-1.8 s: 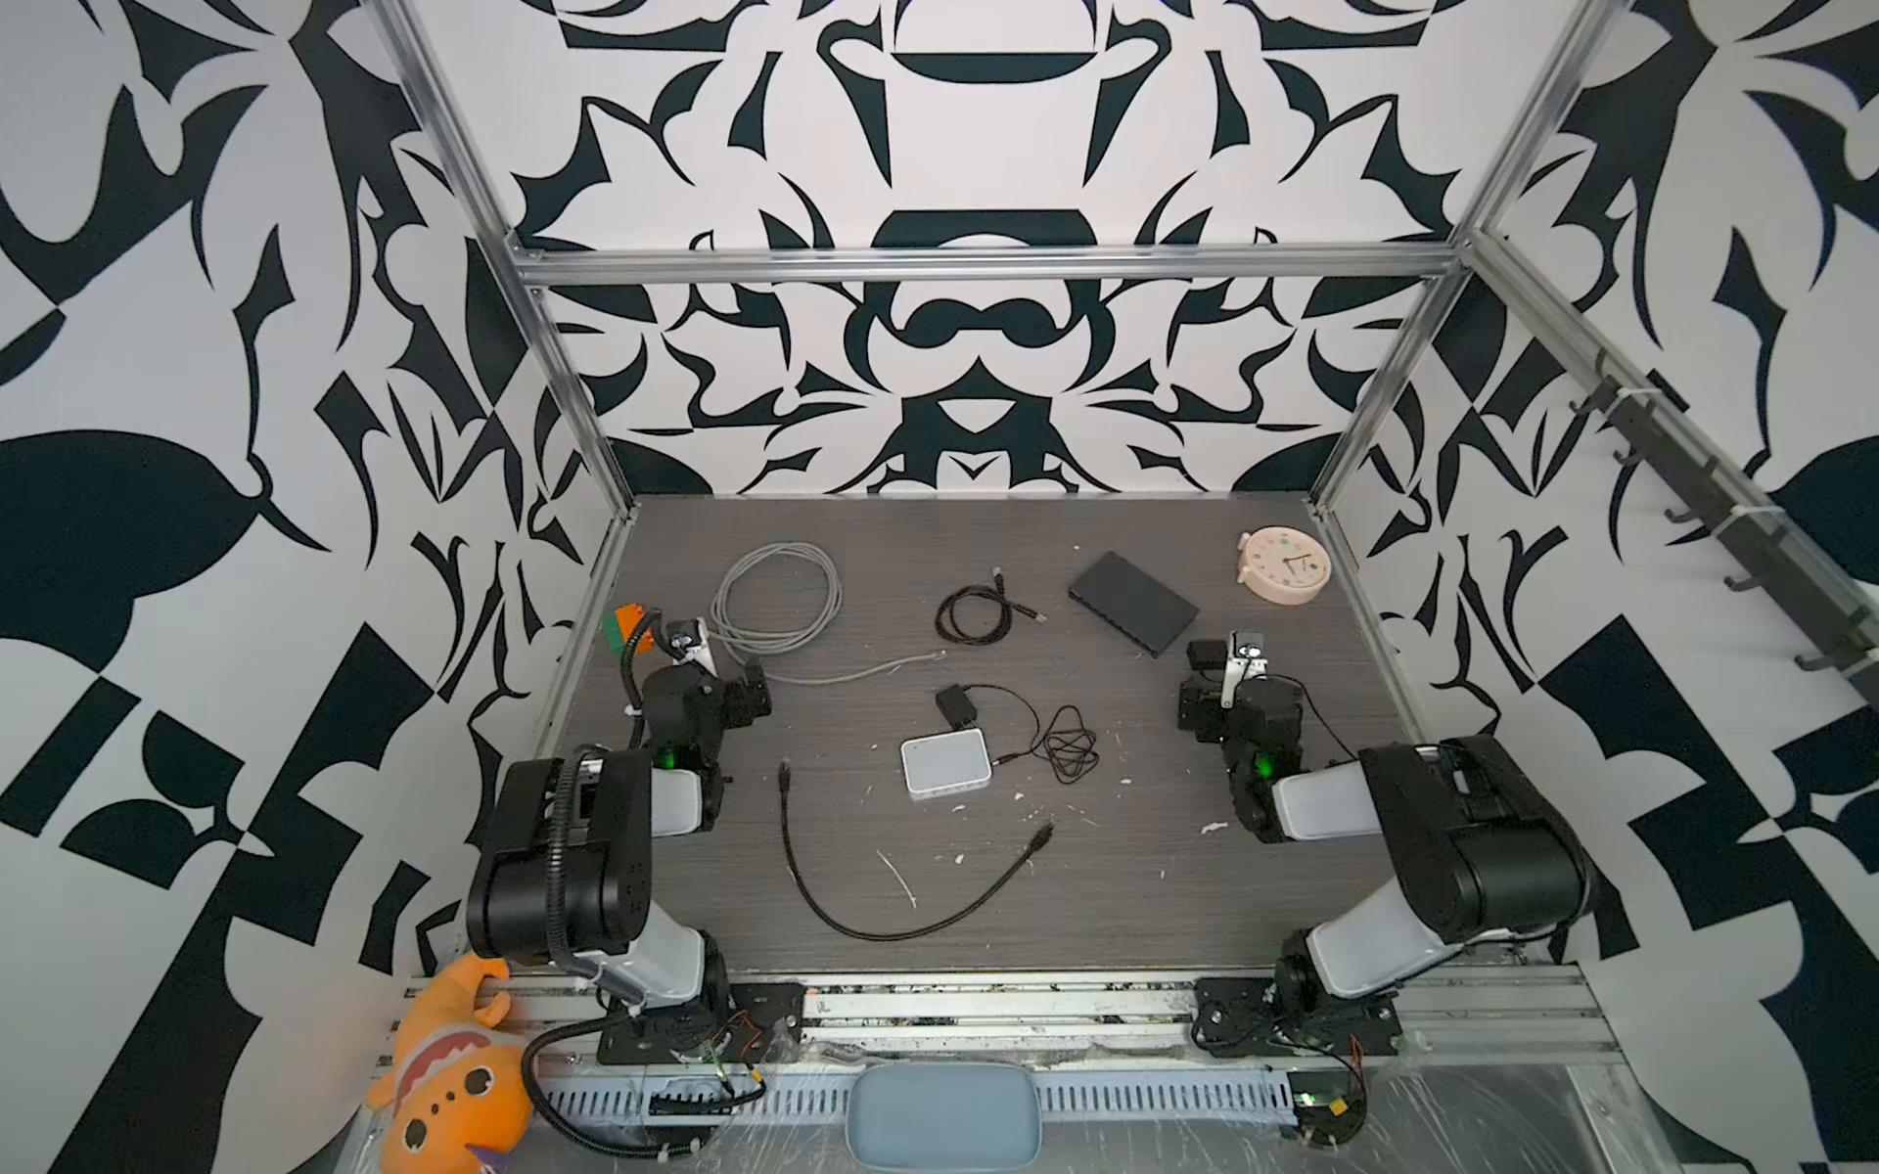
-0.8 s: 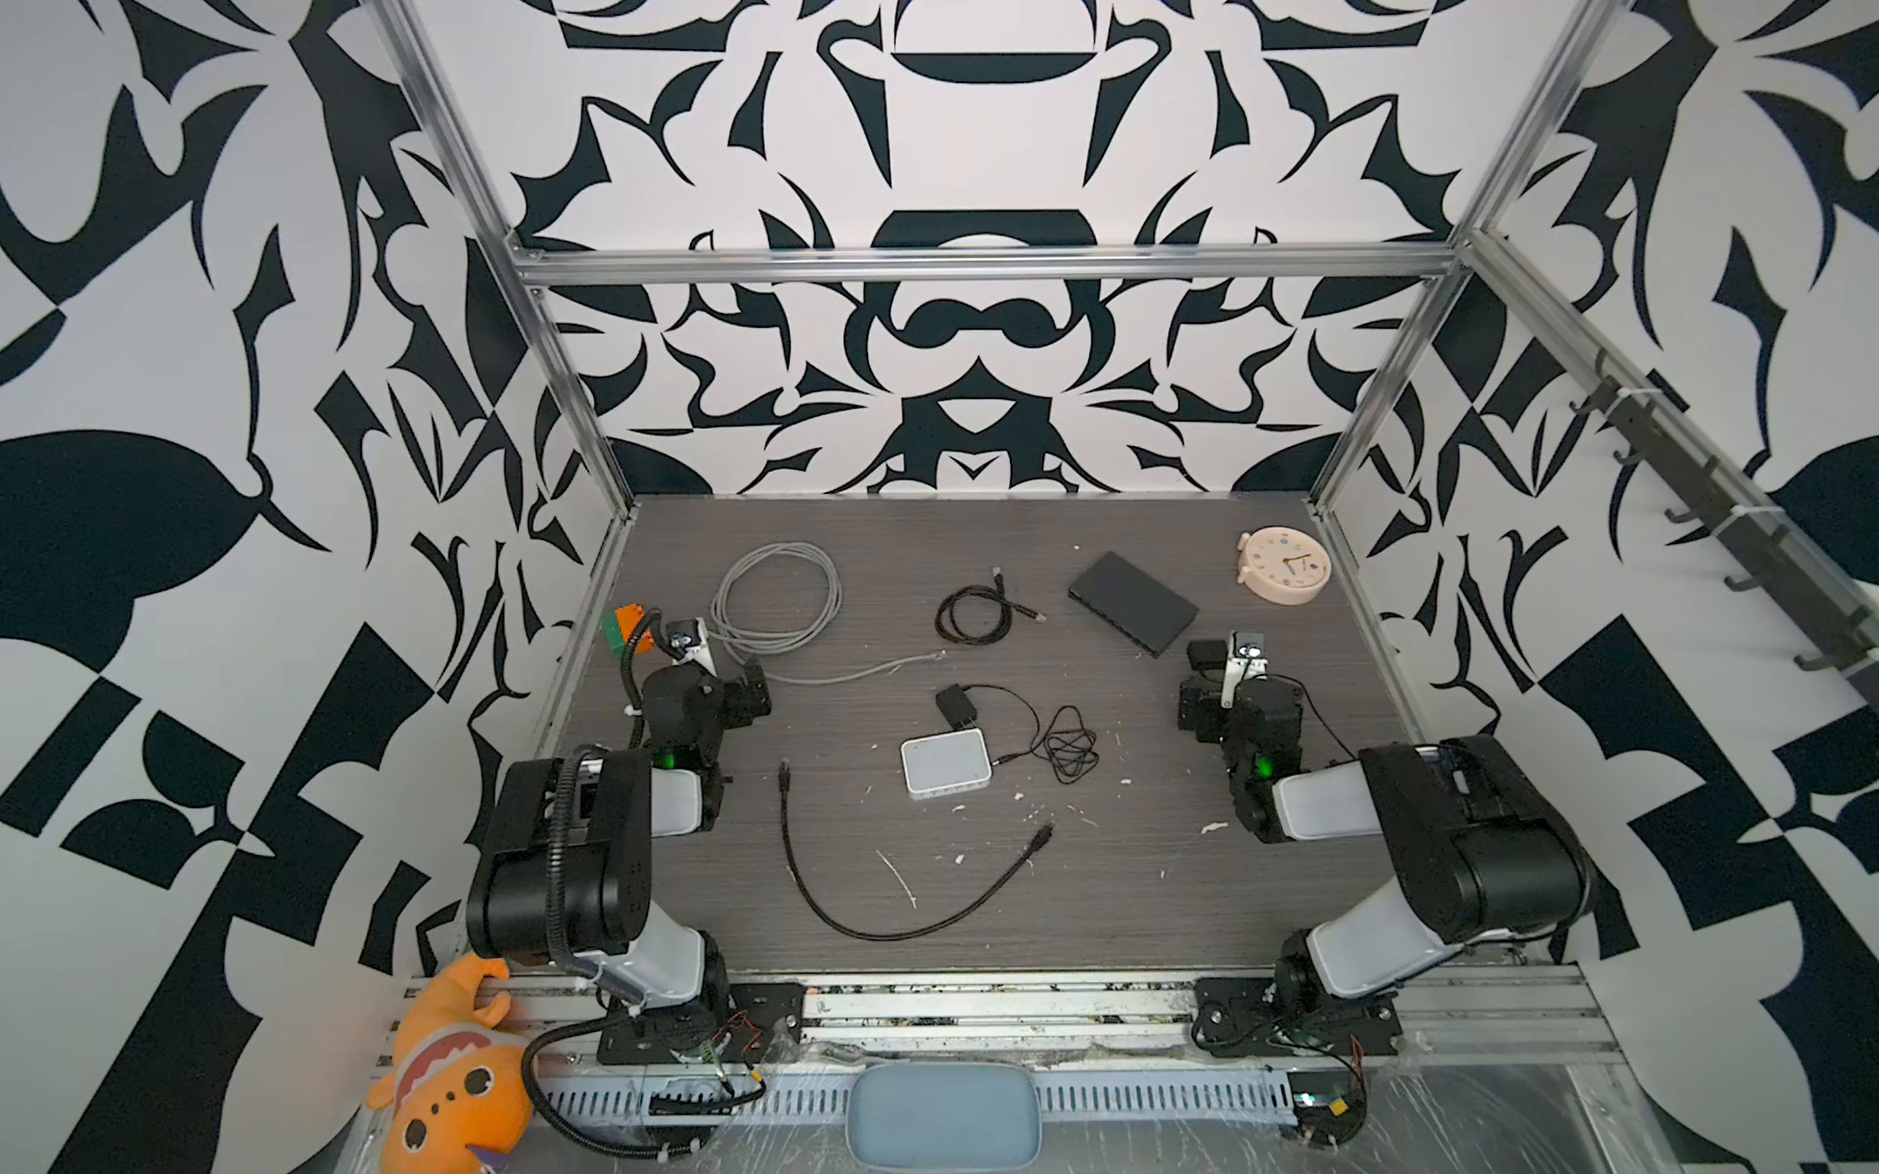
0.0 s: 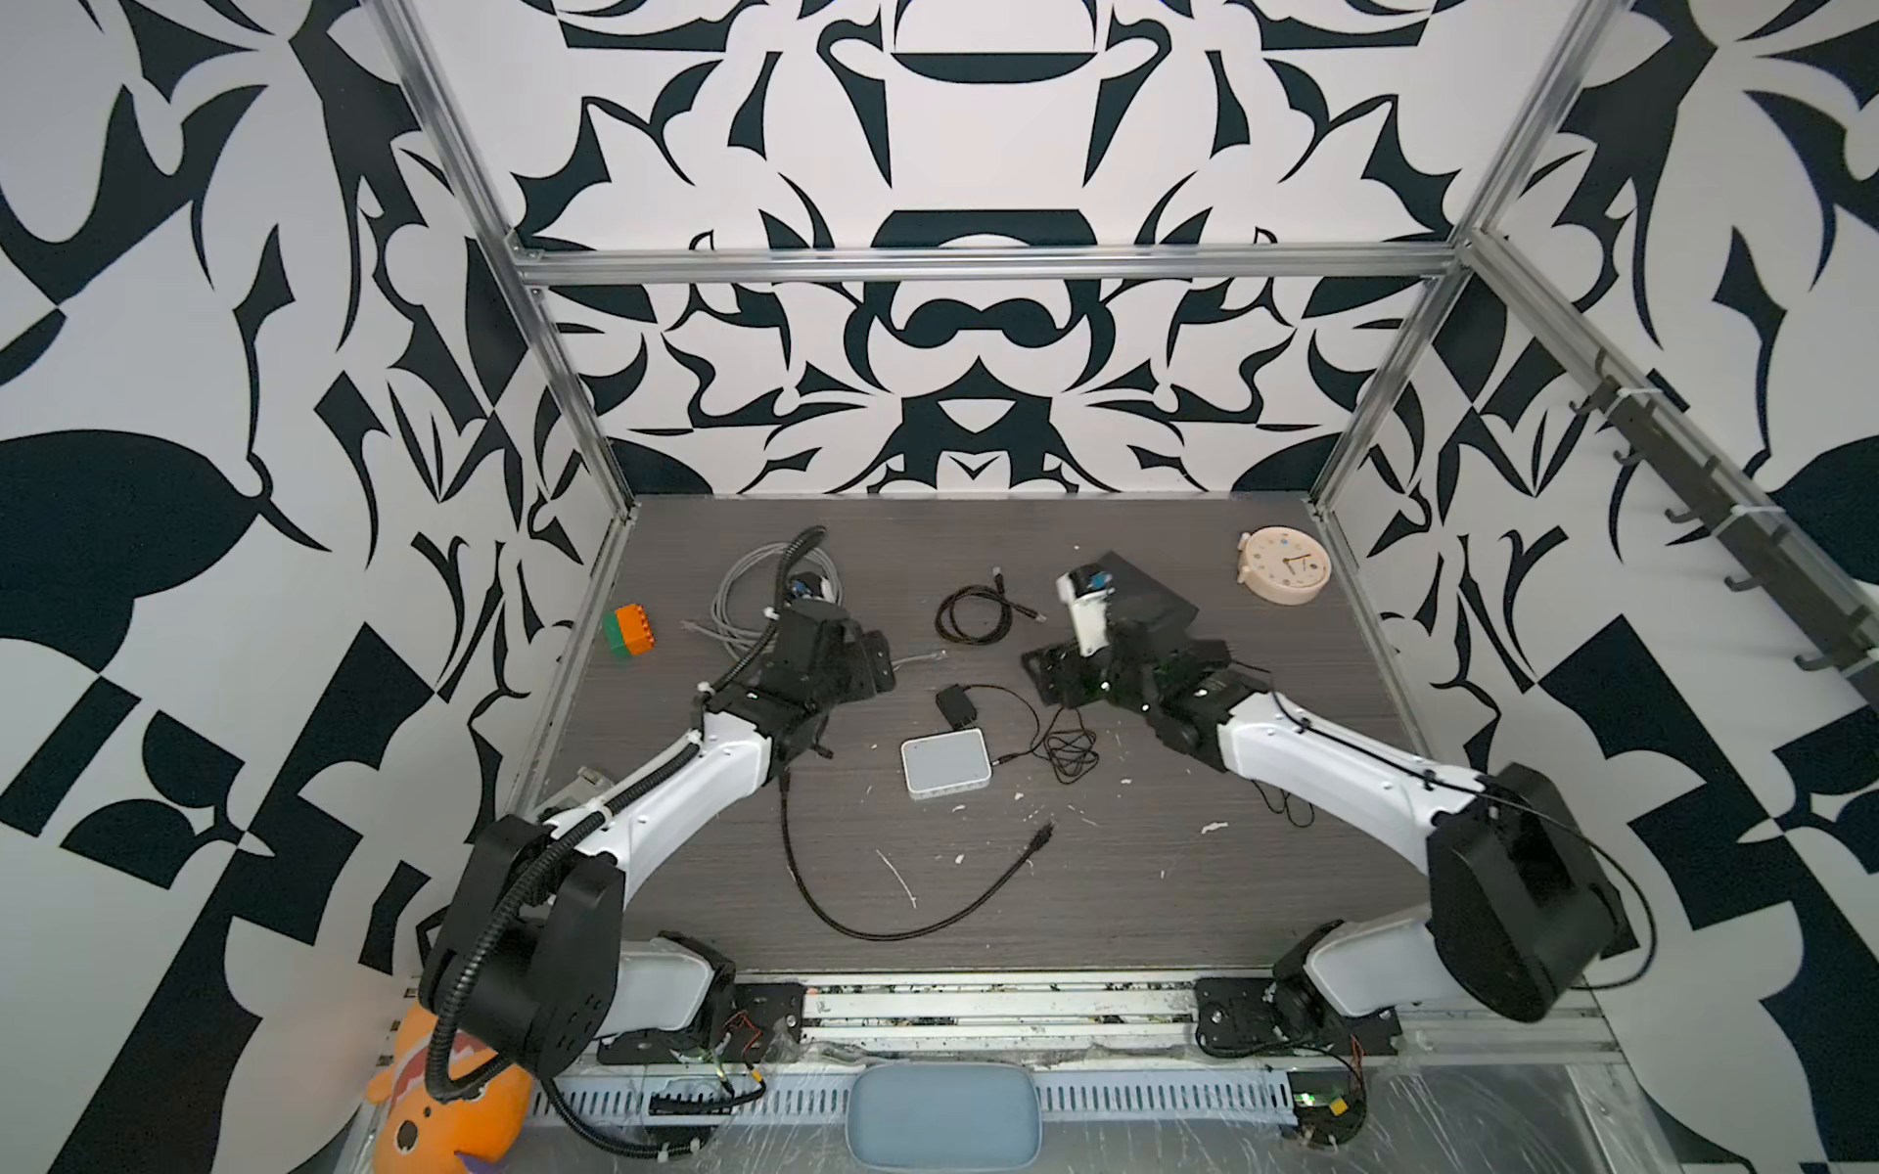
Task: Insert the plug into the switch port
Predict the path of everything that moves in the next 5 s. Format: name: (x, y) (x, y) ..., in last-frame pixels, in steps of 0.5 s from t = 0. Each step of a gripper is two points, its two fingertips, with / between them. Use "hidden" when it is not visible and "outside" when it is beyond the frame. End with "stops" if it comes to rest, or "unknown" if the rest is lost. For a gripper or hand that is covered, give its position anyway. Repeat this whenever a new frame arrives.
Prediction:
robot's left gripper: (815, 657)/(880, 643) (862, 763)/(904, 750) (897, 760)/(927, 747) (924, 716)/(960, 704) (896, 719)/(940, 704) (892, 750)/(933, 730) (863, 694)/(911, 682) (844, 708)/(892, 693) stops
robot's right gripper: (1028, 654)/(1075, 641) (967, 763)/(999, 753) (963, 772)/(991, 767) (946, 805)/(978, 799) (973, 746)/(1010, 738) (970, 747)/(1010, 737) (1029, 775)/(1039, 745) (1030, 775)/(1027, 748) (1016, 767)/(1011, 741) (1021, 770)/(1016, 748) (1021, 771)/(1019, 758)

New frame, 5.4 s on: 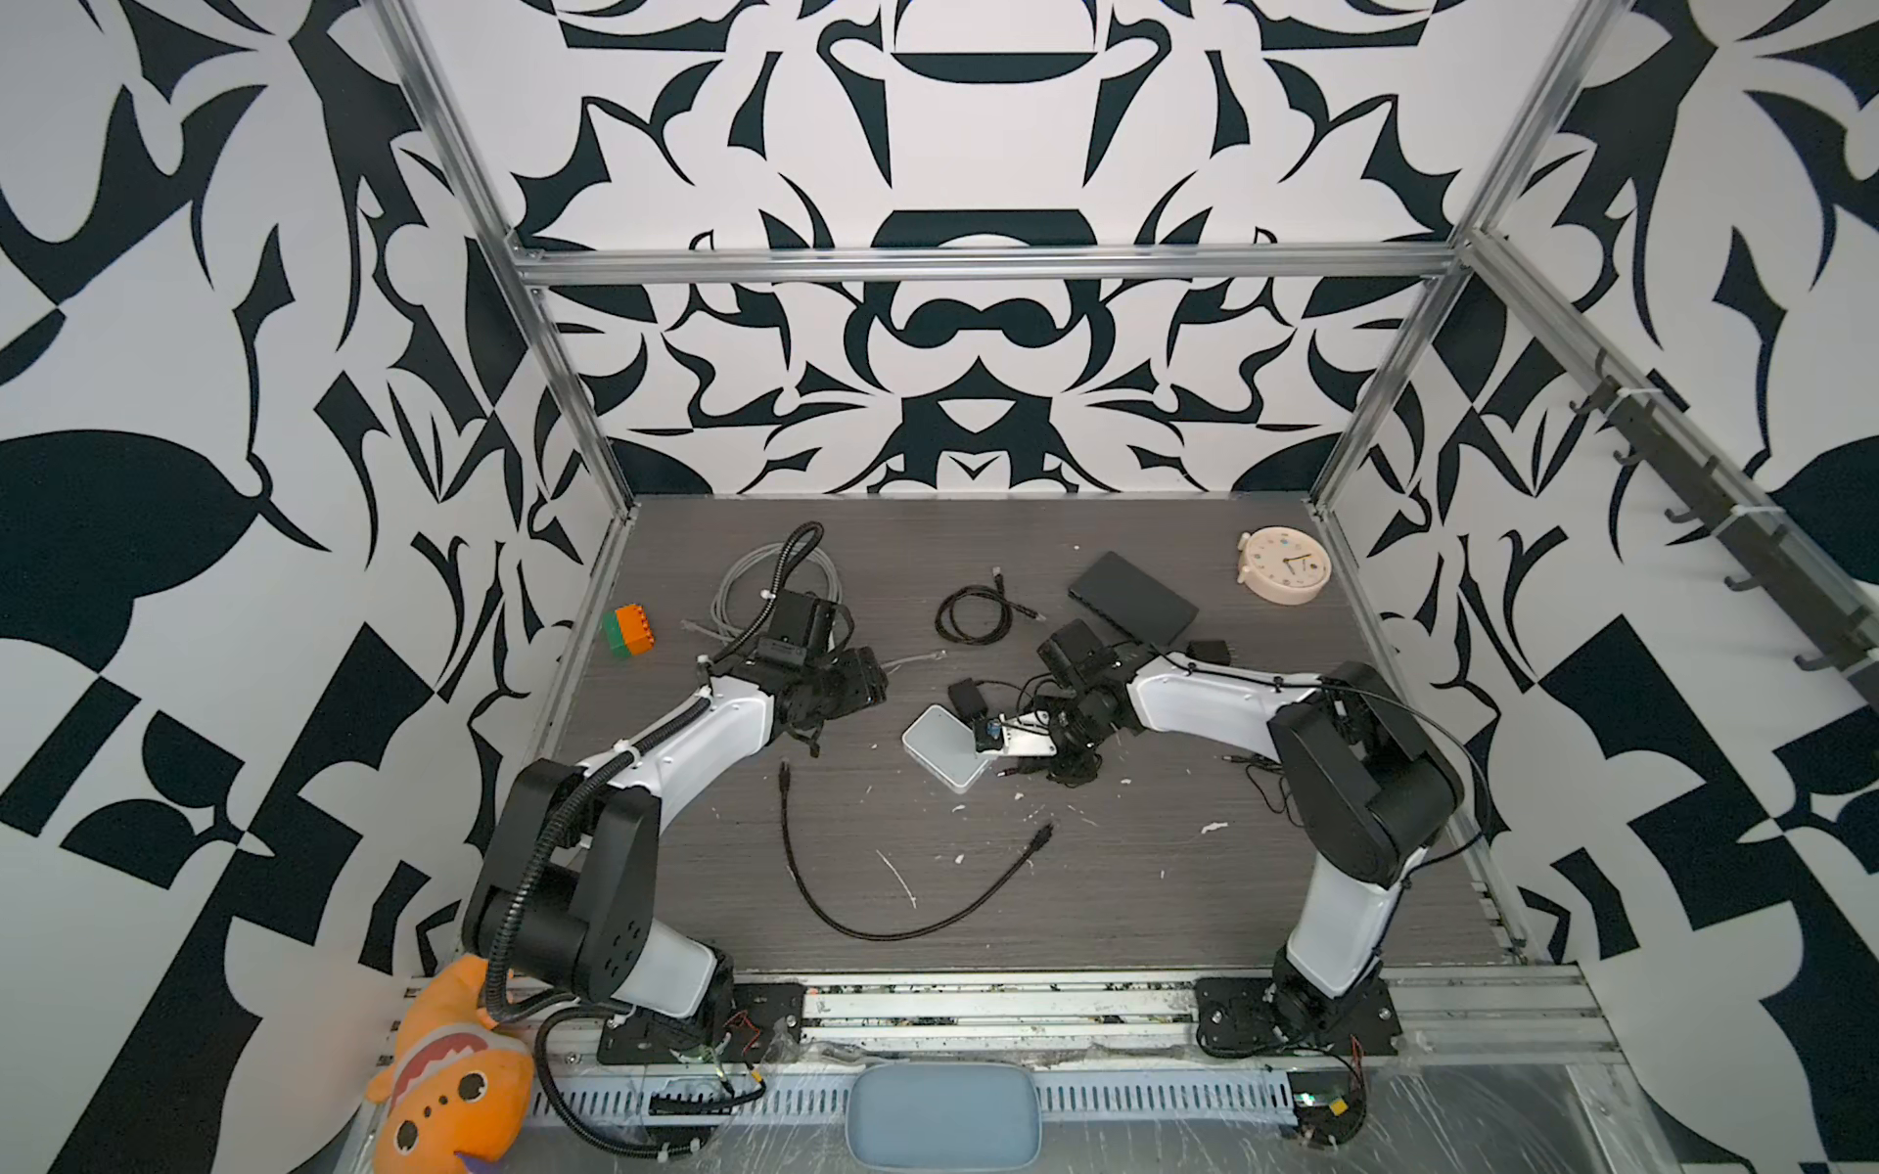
robot's left gripper: (836, 697)/(883, 680) (855, 698)/(899, 681) (896, 694)/(937, 682) (896, 696)/(939, 685) (891, 695)/(934, 684) (891, 695)/(934, 684) (889, 695)/(932, 683) (890, 698)/(933, 686) (903, 705)/(945, 692) stops

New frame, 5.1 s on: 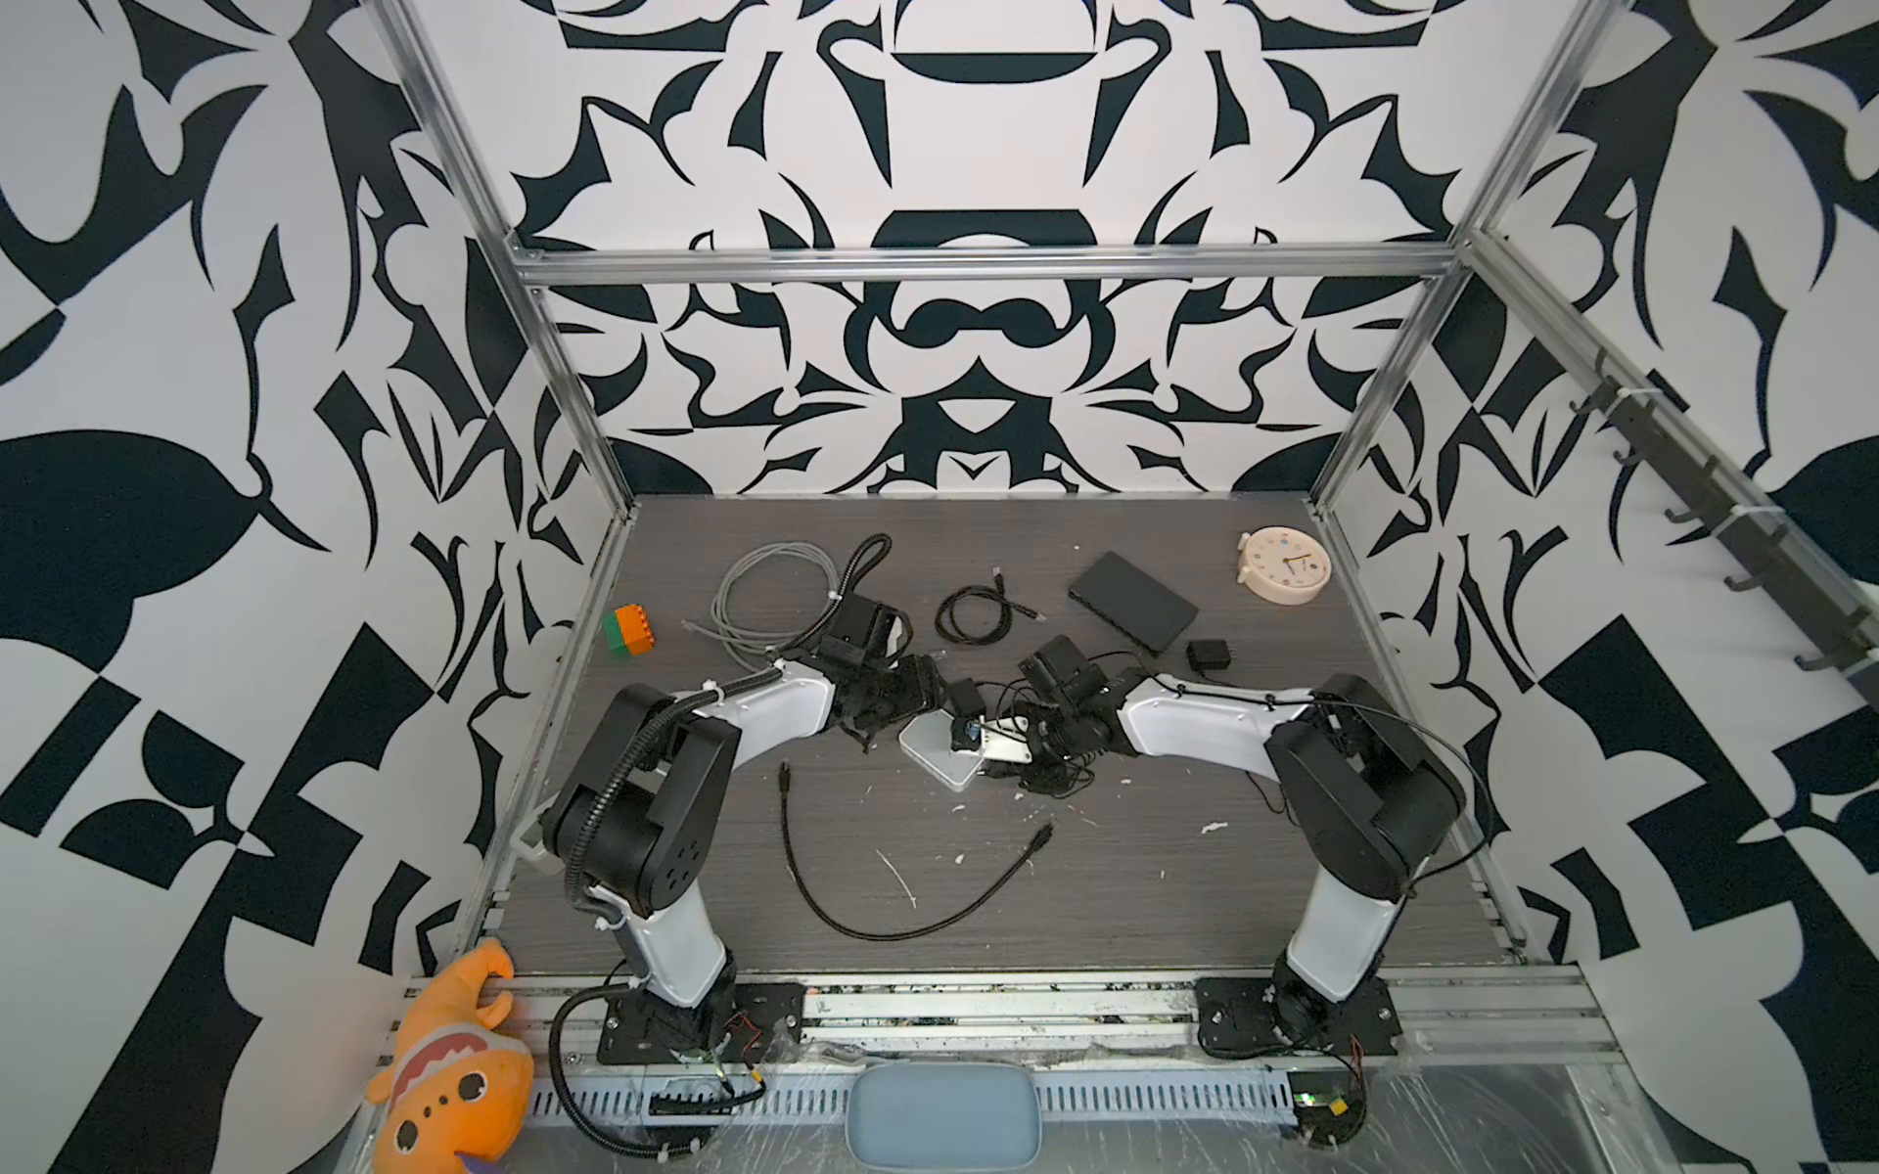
robot's left gripper: (908, 707)/(949, 692) (916, 710)/(957, 696) (907, 716)/(948, 700) (903, 727)/(945, 710) (900, 746)/(941, 728) (905, 742)/(946, 726) (907, 742)/(947, 726) stops

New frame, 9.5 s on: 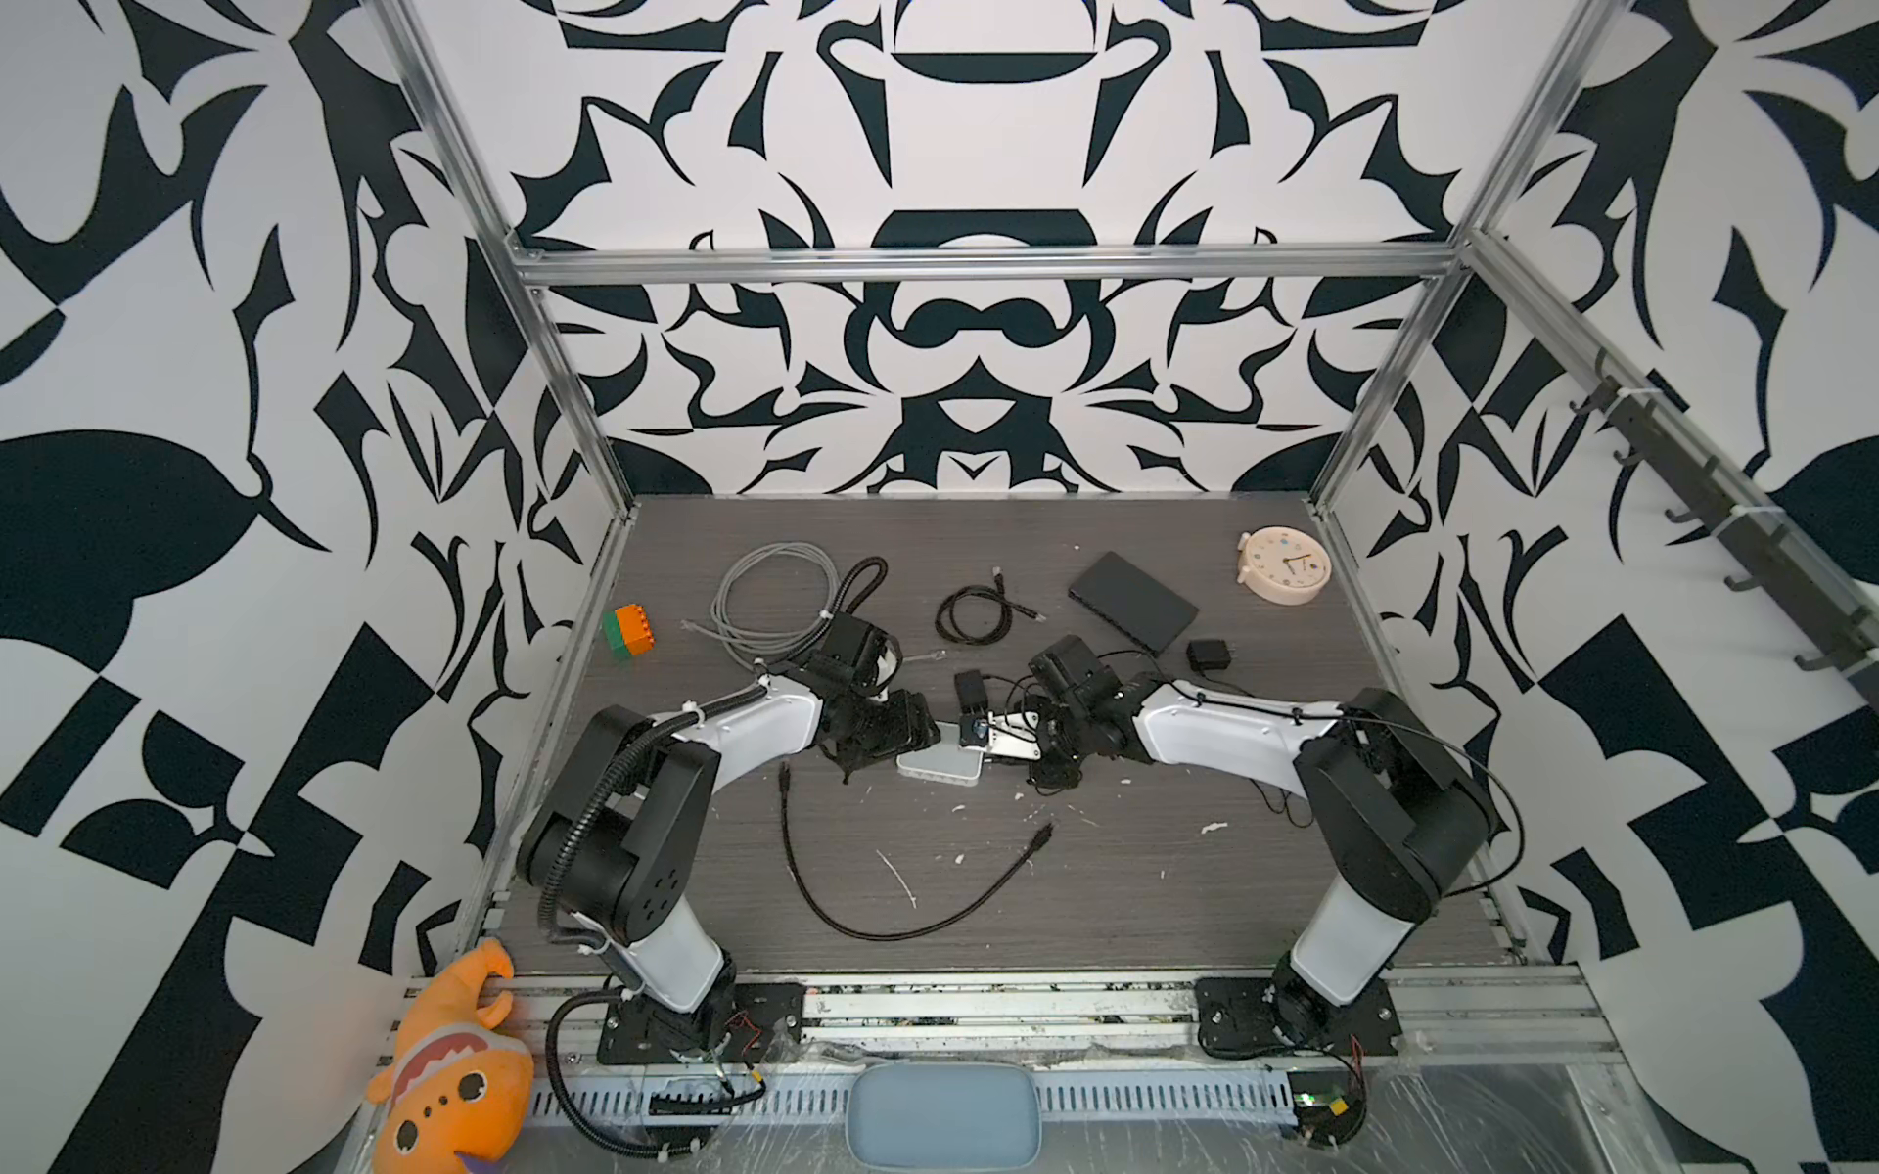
robot's left gripper: (893, 751)/(939, 738) (894, 754)/(940, 741) (893, 757)/(939, 745) (895, 757)/(940, 745) (896, 759)/(942, 748) (902, 757)/(947, 751) (899, 745)/(942, 744) (890, 739)/(932, 737) (885, 734)/(928, 731) (882, 720)/(926, 718) (907, 683)/(946, 675)
robot's right gripper: (1005, 760)/(1005, 759) (1003, 759)/(1003, 758) (1000, 758)/(1000, 757) (1000, 753)/(1000, 753) (997, 750)/(997, 750) (999, 744)/(1000, 743) (990, 739)/(990, 739) (988, 741)/(988, 741) (1006, 737)/(1006, 723) (1010, 734)/(1010, 732) (1004, 715)/(1004, 714)

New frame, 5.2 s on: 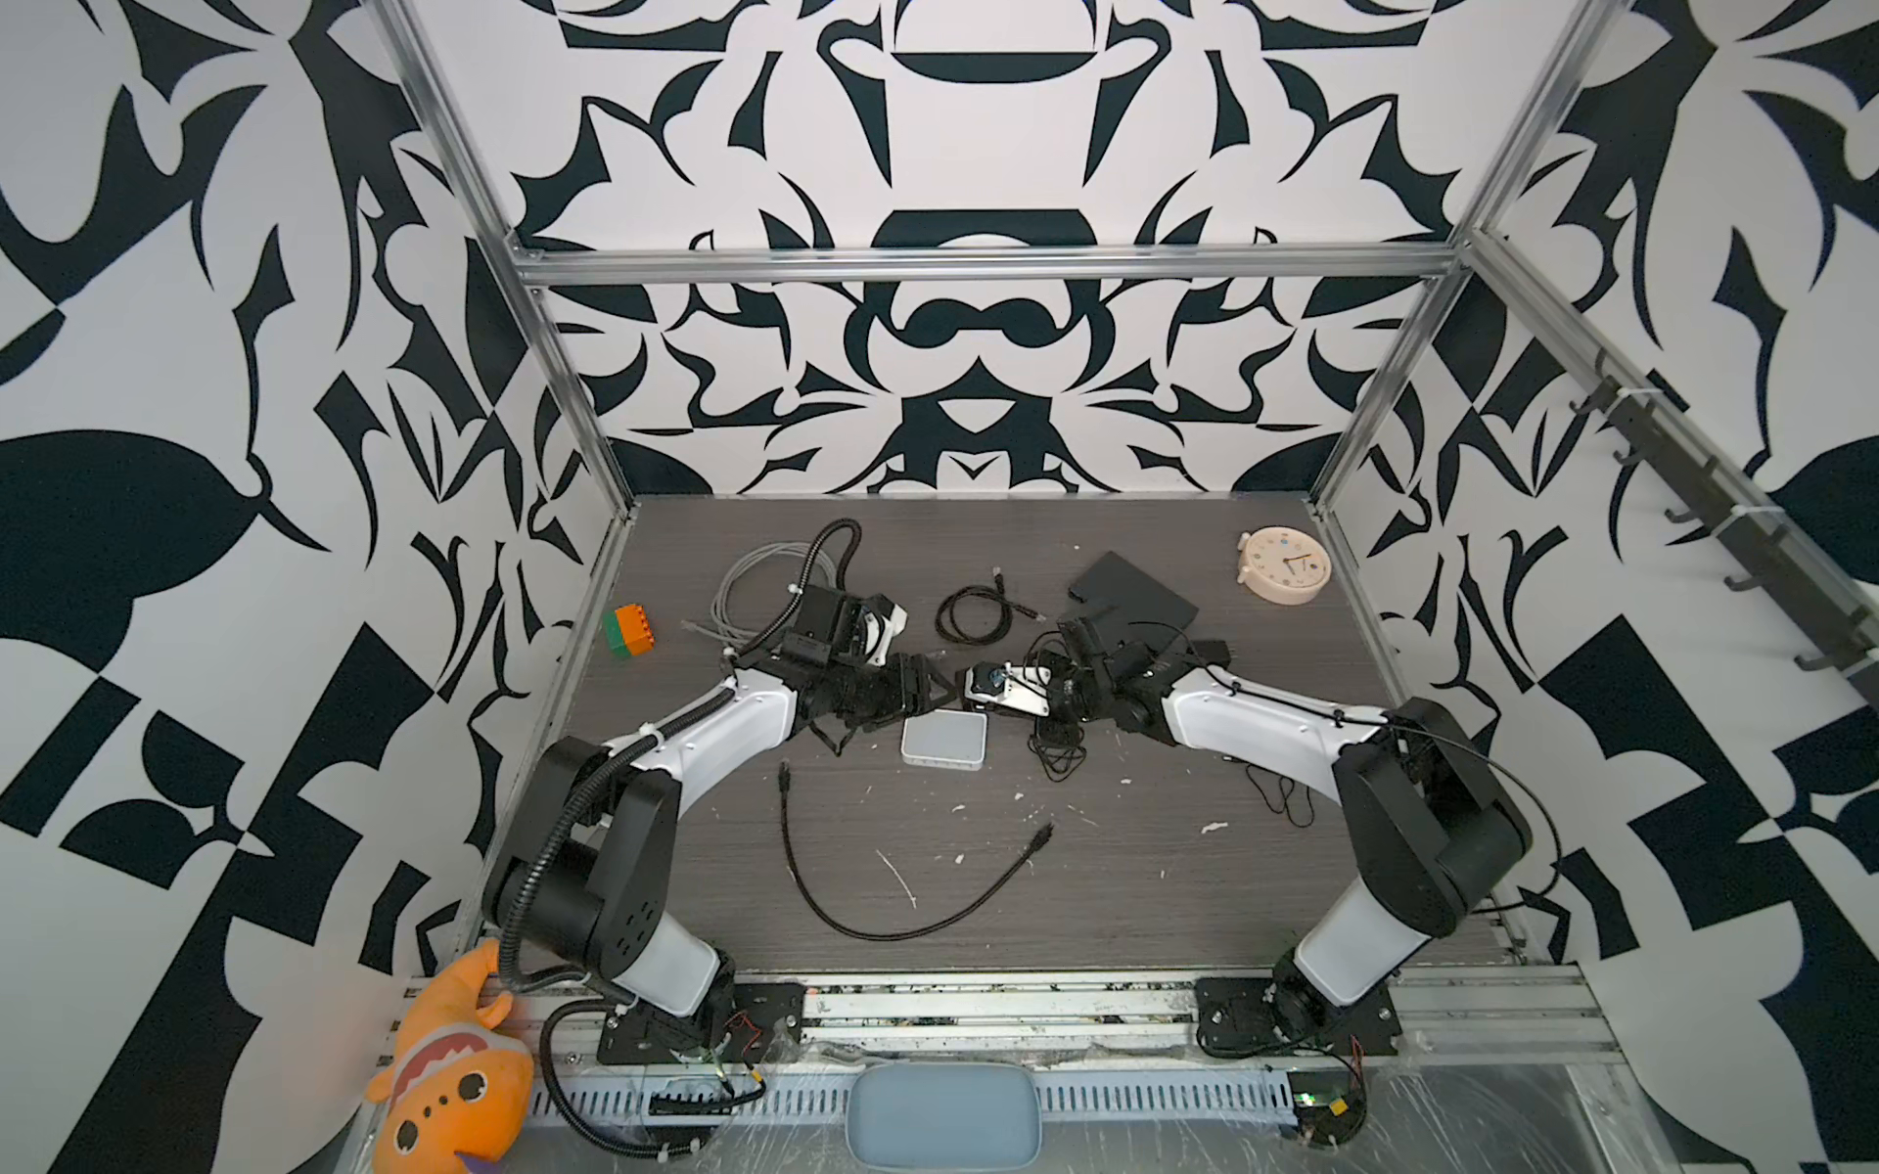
robot's left gripper: (919, 706)/(955, 694) (951, 716)/(979, 702) (960, 716)/(981, 702) (971, 706)/(983, 698) (975, 707)/(979, 703) (974, 711)/(978, 708) (974, 712)/(978, 709) (974, 712)/(978, 709) (957, 721)/(979, 705) (895, 702)/(929, 689) (894, 716)/(928, 705)
robot's right gripper: (998, 709)/(998, 708) (990, 713)/(990, 712) (987, 716)/(987, 715) (984, 710)/(984, 709) (983, 709)/(983, 708) (998, 725)/(1000, 710) (989, 721)/(991, 705) (981, 716)/(982, 715) (984, 719)/(984, 718) (1017, 739)/(1017, 738) (1015, 744)/(1015, 743)

